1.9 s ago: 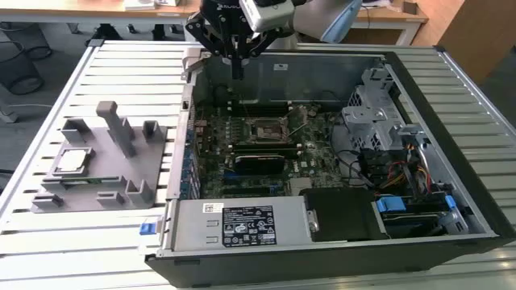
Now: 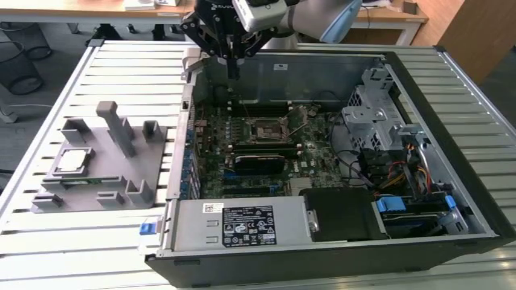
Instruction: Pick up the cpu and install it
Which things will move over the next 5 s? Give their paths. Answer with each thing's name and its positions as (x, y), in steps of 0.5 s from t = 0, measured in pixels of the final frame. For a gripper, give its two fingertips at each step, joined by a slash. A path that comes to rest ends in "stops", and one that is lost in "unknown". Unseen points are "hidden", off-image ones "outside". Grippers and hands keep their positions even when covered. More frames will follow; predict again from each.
gripper: (233, 81)/(233, 81) (229, 81)/(229, 81) (224, 81)/(224, 81) (218, 81)/(218, 81) (215, 81)/(214, 81) (212, 81)/(212, 81) (210, 81)/(210, 81) (208, 82)/(208, 81) (207, 82)/(207, 82) stops

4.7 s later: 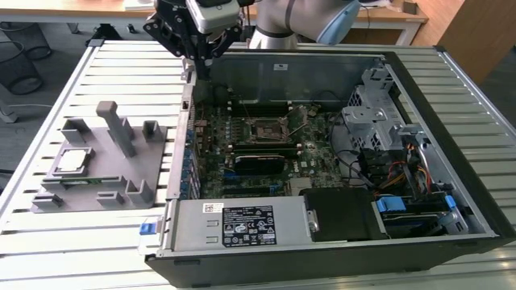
gripper: (204, 82)/(204, 82) (203, 82)/(202, 82) (200, 82)/(200, 82) (198, 82)/(198, 82) (196, 82)/(196, 82) (194, 83)/(194, 83) (192, 83)/(191, 83) (189, 83)/(189, 83) (187, 83)/(187, 83) stops

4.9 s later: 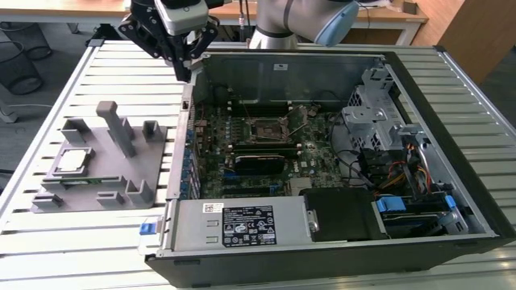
gripper: (185, 83)/(184, 83) (183, 83)/(183, 83) (182, 84)/(181, 84) (180, 84)/(179, 84) (178, 84)/(177, 84) (175, 84)/(175, 84) (173, 84)/(173, 84) (171, 84)/(171, 84) (169, 85)/(168, 85) (166, 85)/(166, 85) (164, 85)/(164, 85)

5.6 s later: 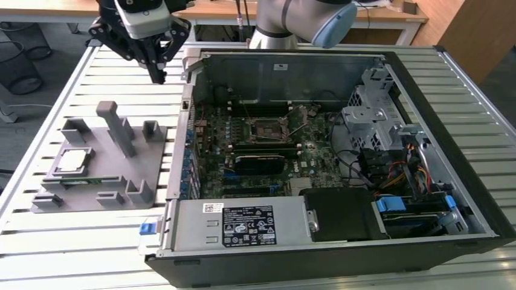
gripper: (161, 86)/(161, 86) (155, 86)/(155, 86) (151, 86)/(150, 86) (147, 87)/(147, 87) (143, 87)/(143, 87) (140, 87)/(139, 87) (136, 87)/(135, 87) (132, 88)/(132, 87) (129, 88)/(128, 88) (126, 88)/(125, 88) (123, 88)/(123, 88)

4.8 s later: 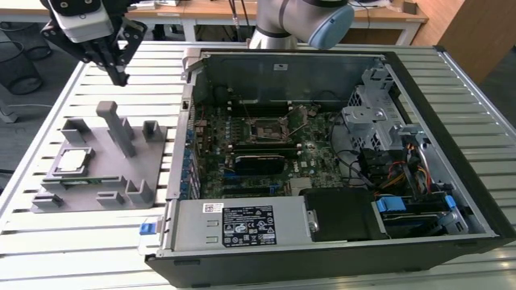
gripper: (124, 88)/(124, 88) (121, 88)/(121, 88) (119, 89)/(119, 89) (117, 90)/(117, 90) (113, 92)/(112, 92) (107, 93)/(107, 93) (103, 94)/(102, 94) (99, 94)/(98, 94) (93, 95)/(93, 95) (88, 98)/(88, 98) (87, 101)/(86, 101)

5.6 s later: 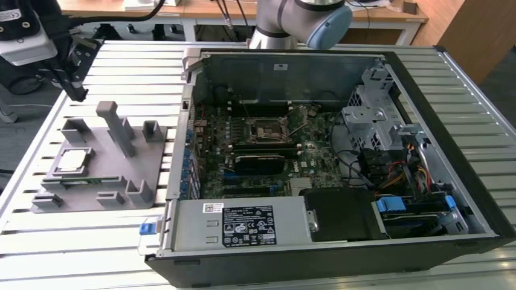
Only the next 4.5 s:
gripper: (83, 103)/(83, 103) (75, 104)/(74, 104) (68, 104)/(68, 104) (60, 105)/(60, 105) (53, 105)/(52, 105) (45, 105)/(45, 105) (41, 105)/(40, 105) (37, 106)/(37, 106) (34, 106)/(34, 106) (31, 107)/(31, 107)

